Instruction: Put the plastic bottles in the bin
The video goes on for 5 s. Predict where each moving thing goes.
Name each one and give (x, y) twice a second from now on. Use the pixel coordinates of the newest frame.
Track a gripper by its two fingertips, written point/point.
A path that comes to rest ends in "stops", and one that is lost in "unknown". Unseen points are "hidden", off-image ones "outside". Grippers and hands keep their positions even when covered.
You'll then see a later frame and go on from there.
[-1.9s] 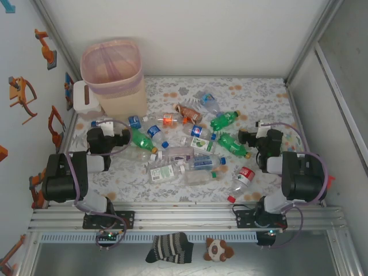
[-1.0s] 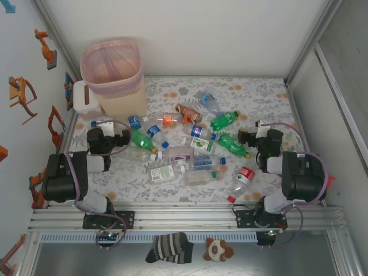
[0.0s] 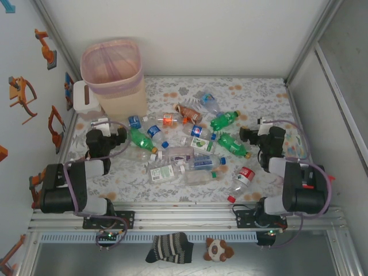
clear cola bottle with red label and red cap: (241, 183) (241, 183) (241, 183) (242, 183) (242, 183) (243, 183) (244, 179) (243, 154) (227, 125) (204, 117) (189, 119)
left gripper: (125, 137)/(118, 131) (124, 131)/(110, 124) (123, 124)/(102, 117) (118, 121)/(93, 113) (112, 119)/(85, 115) (110, 118)/(84, 115) (112, 117)/(86, 113) (126, 117)/(106, 111) (156, 111)/(144, 103) (178, 128)/(173, 108) (187, 136)/(183, 112)
right gripper: (240, 136)/(244, 128) (240, 144)/(250, 136) (240, 151)/(256, 145) (241, 162)/(262, 160) (239, 171)/(258, 174) (240, 173)/(254, 178) (242, 168)/(254, 174) (242, 144)/(253, 146) (225, 121)/(238, 111) (200, 115)/(210, 99) (184, 120)/(192, 99)

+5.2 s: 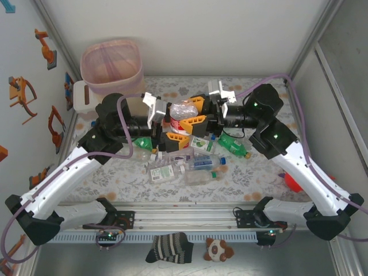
clear cola bottle with red label and red cap: (183, 120) (182, 120) (181, 121) (169, 100) (149, 76) (115, 47) (115, 45) (122, 53) (125, 61) (128, 68) (130, 75)
left gripper: (190, 138)/(185, 113) (188, 135)/(184, 119) (187, 135)/(183, 120) (178, 109)/(169, 101) (159, 82)/(146, 78) (124, 49)/(109, 49) (122, 49)/(108, 49) (129, 57)/(115, 56) (131, 66)/(118, 63) (132, 74)/(119, 70) (132, 82)/(121, 78)
right gripper: (179, 122)/(186, 100) (178, 123)/(186, 100) (179, 127)/(186, 98) (189, 127)/(198, 101) (194, 127)/(204, 103) stops

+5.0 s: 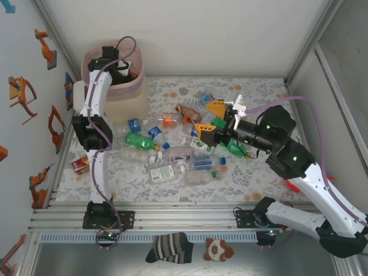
left gripper: (132, 82)/(121, 78) (135, 83)/(117, 78) (134, 78)/(112, 73) (126, 84)/(101, 78) (116, 112)/(91, 106) (113, 132)/(86, 126) (110, 136)/(84, 133) (105, 135)/(81, 134) (106, 135)/(83, 136) (104, 135)/(85, 136) (100, 133)/(87, 136)
right gripper: (194, 125)/(205, 105) (194, 124)/(205, 105) (194, 124)/(205, 105) (195, 127)/(206, 108) (195, 129)/(205, 110) (193, 131)/(203, 111) stops

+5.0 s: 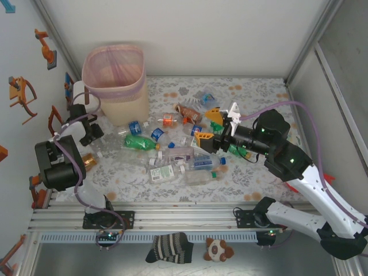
clear water bottle with blue cap: (93, 133) (81, 117) (71, 95) (76, 65) (92, 60) (110, 63) (115, 69) hidden hidden hidden hidden
left gripper: (100, 133)/(87, 136) (91, 120)/(77, 122) (81, 99)/(67, 101) (86, 72)/(72, 73) (101, 69)/(87, 68) (118, 72)/(105, 70) (122, 80)/(109, 78) (124, 89)/(110, 86) (127, 90)/(107, 85) (128, 86)/(106, 81) (117, 72)/(92, 67)
right gripper: (194, 133)/(204, 113) (194, 132)/(204, 112) (192, 131)/(202, 111) (191, 128)/(200, 110) stops

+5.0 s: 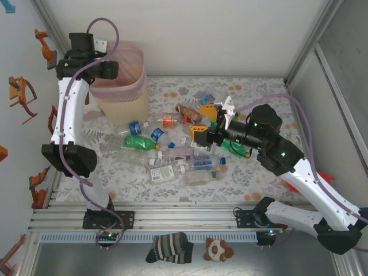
tea bottle with red and gold label: (85, 163) (85, 163) (85, 163) (85, 163) (85, 163) (86, 164) (88, 164) (91, 164) (94, 163) (97, 162) (97, 160)
left gripper: (117, 72)/(92, 67) (99, 92)/(73, 88) (90, 118)/(64, 115) (94, 136)/(69, 138) (94, 143)/(72, 148) (97, 148)/(75, 152) (102, 151)/(80, 155) (103, 153)/(83, 156) (105, 155)/(86, 158) (106, 156)/(89, 160) (105, 155)/(89, 158)
right gripper: (189, 127)/(198, 109) (188, 128)/(197, 111) (186, 130)/(194, 112) (186, 131)/(194, 112) (190, 132)/(199, 113) (195, 135)/(204, 115) (200, 137)/(209, 117) (201, 138)/(210, 118) stops

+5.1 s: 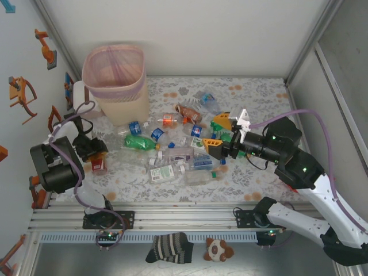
tea bottle with red and gold label: (97, 159) (91, 138) (85, 114) (83, 78) (106, 55) (126, 63) (130, 74) (129, 78) (129, 81) hidden hidden
left gripper: (105, 154)/(89, 158) (98, 131)/(83, 136) (91, 106)/(77, 112) (88, 71)/(75, 79) (113, 50)/(99, 55) (133, 59)/(119, 61) (136, 73)/(123, 74) (135, 82)/(121, 81) (136, 84)/(118, 83) (138, 83)/(117, 81) (140, 78)/(117, 76)
right gripper: (203, 140)/(213, 119) (198, 137)/(208, 117) (195, 135)/(205, 116) (197, 133)/(208, 114) (200, 132)/(210, 114) (204, 131)/(215, 113) (205, 130)/(217, 112) (205, 130)/(217, 112) stops

